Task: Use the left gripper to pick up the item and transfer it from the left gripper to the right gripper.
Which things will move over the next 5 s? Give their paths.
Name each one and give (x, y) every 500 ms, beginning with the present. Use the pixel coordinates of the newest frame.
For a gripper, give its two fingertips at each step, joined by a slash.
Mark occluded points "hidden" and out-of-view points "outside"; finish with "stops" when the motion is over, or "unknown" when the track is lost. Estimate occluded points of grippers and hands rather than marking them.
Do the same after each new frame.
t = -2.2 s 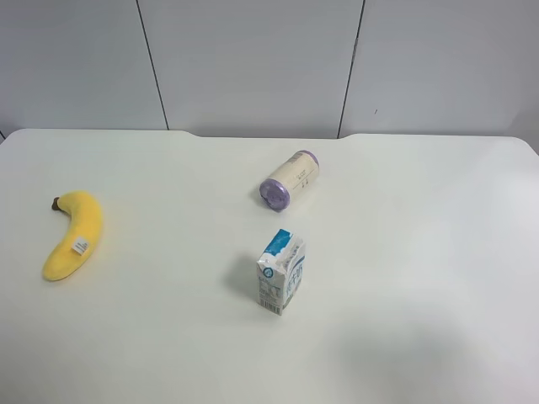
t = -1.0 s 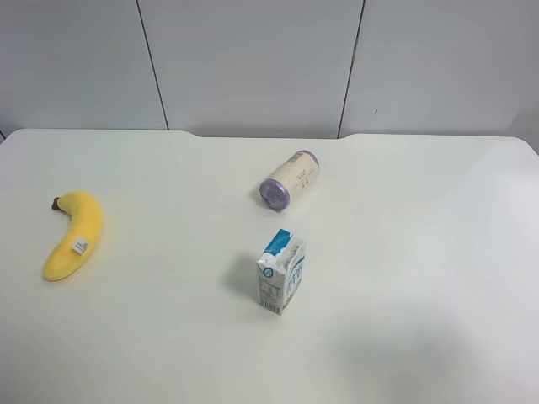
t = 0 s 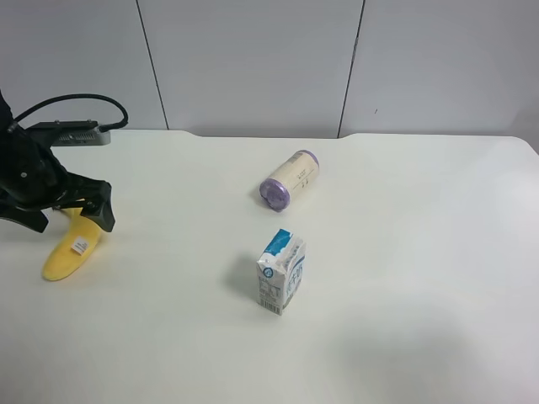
yellow plush banana: (77, 235) (75, 236) (73, 236) (70, 189) (128, 152) (191, 161) (226, 180) (259, 199) (261, 199) (272, 201) (282, 201)
left gripper: (110, 231)/(43, 231) (96, 242)/(46, 239) (81, 254)/(49, 246) (70, 217)/(42, 205) (118, 188)/(90, 174) (171, 202)/(146, 187) (198, 224)/(175, 209) (224, 245)/(202, 231) (226, 244)/(204, 230) (238, 243)/(211, 229) (249, 243)/(209, 224)
right gripper: outside outside outside outside outside outside outside (339, 124)/(376, 173) (300, 123)/(329, 172) (285, 139)/(304, 172) (284, 157)/(294, 167)

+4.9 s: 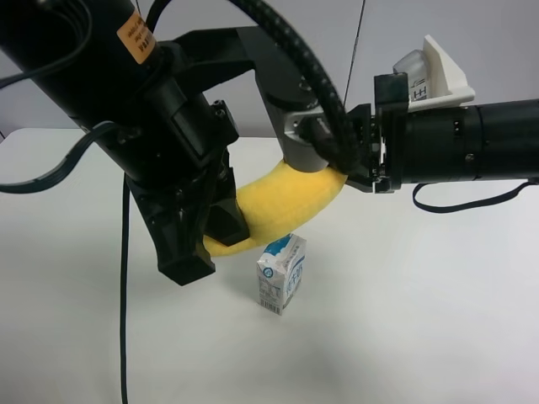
yellow plush banana: (282, 199) (282, 204) (281, 206) (281, 209) (283, 215) (285, 217) (292, 218) (332, 199) (379, 191) (409, 217) (418, 228)
left gripper: (247, 238)/(218, 224) (253, 253)/(177, 223) (151, 176)/(74, 149) (77, 120)/(0, 97) outside outside outside outside outside outside outside
right gripper: (284, 157)/(294, 167) (285, 157)/(294, 167) (285, 158)/(294, 167) (285, 160)/(294, 169) (285, 168)/(295, 176) (287, 171)/(295, 178) (291, 174)/(300, 180) (322, 159)/(333, 162) (361, 159)/(375, 157) (390, 191)/(404, 186) (400, 204)/(414, 199)

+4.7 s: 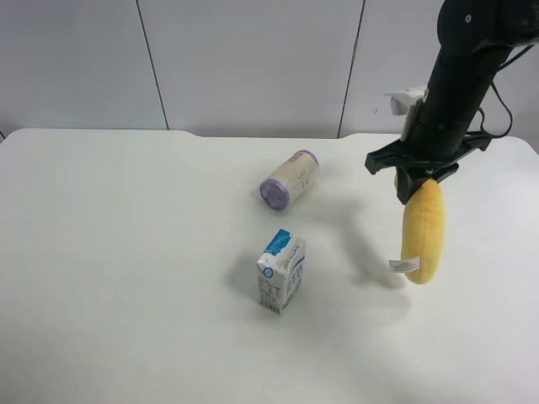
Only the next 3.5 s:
yellow plush banana: (421, 224) (416, 231) (382, 243) stops
right gripper: (403, 200)/(416, 194) (397, 206)/(413, 201) (354, 209)/(409, 200) (360, 196)/(422, 185) (425, 143)/(505, 123) outside outside outside

